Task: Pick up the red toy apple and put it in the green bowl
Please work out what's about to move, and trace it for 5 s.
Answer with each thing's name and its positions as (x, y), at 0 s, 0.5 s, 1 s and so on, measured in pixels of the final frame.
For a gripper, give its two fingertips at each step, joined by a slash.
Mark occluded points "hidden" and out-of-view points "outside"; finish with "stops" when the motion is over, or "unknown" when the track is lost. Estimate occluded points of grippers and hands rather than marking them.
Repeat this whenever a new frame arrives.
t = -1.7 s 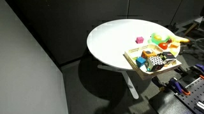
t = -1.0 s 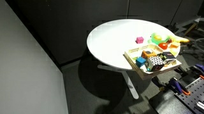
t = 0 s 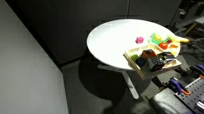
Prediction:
gripper: (197, 16)/(182, 19) (189, 16)/(176, 18) (190, 17)/(179, 20) (189, 17)/(179, 21) (189, 18)/(178, 22) (188, 21)/(178, 24) (187, 32)/(177, 35) (184, 38)/(174, 41) (180, 42)/(171, 45) (175, 43)/(167, 46) (172, 43)/(165, 46)

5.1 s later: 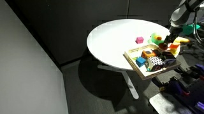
red toy apple: (163, 46) (163, 46) (163, 46) (164, 45) (165, 44) (170, 39) (169, 34) (167, 31) (163, 33) (159, 34) (157, 35)
gripper: (171, 43)/(165, 46) (170, 41)/(165, 45) (168, 41)/(164, 46) (164, 43)/(161, 47) (166, 42)/(163, 45) (172, 37)/(167, 41) (171, 33)/(165, 36) (169, 30)/(163, 32) (165, 30)/(159, 32) (164, 30)/(156, 32) (165, 30)/(157, 32)

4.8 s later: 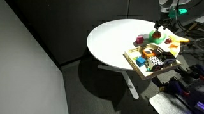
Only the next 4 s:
gripper: (164, 30)/(156, 32) (166, 29)/(158, 31) (168, 27)/(160, 30) (171, 25)/(162, 27) (174, 21)/(165, 23) (181, 17)/(172, 19) (190, 11)/(181, 14) (199, 7)/(188, 9) (199, 7)/(189, 10)

